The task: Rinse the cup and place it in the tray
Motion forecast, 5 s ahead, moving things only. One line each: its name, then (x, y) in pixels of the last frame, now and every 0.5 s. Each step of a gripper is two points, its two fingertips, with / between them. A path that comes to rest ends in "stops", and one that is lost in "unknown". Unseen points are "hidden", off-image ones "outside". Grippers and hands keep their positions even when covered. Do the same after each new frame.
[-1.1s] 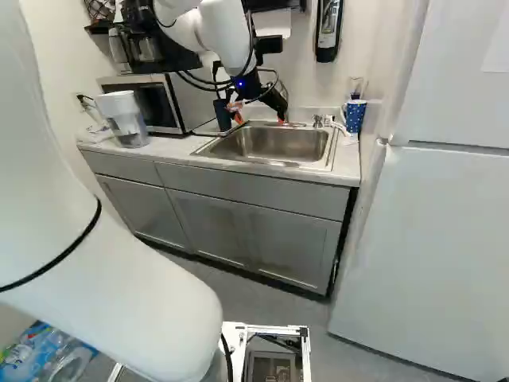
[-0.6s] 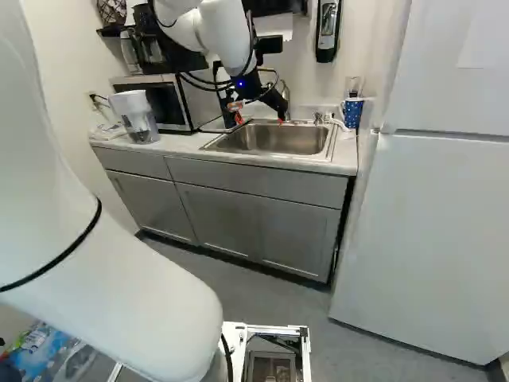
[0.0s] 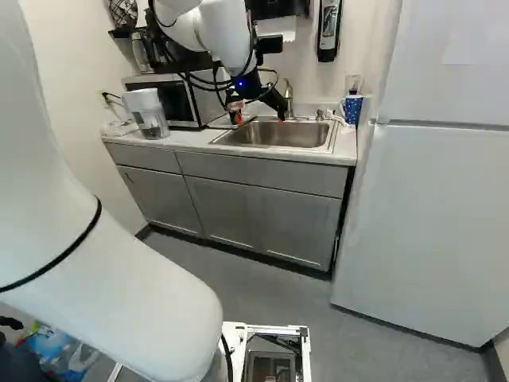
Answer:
black gripper with orange fingertips: (240, 123)/(281, 123) (241, 123)/(281, 123) (241, 123)/(281, 123) (241, 125)/(281, 124) (239, 129)/(278, 129) (237, 133)/(274, 135) (234, 141)/(270, 144) (230, 153)/(263, 154) (225, 162)/(260, 165) (220, 169)/(257, 172) (217, 172)/(254, 176)

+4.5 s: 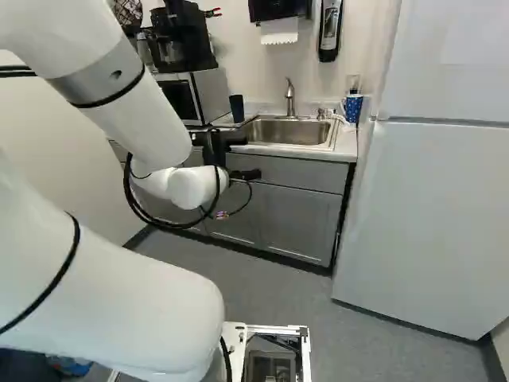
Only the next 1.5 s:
black gripper with orange fingertips: (220, 169)/(257, 172) (217, 172)/(254, 176) (213, 176)/(251, 180) (213, 177)/(251, 181)

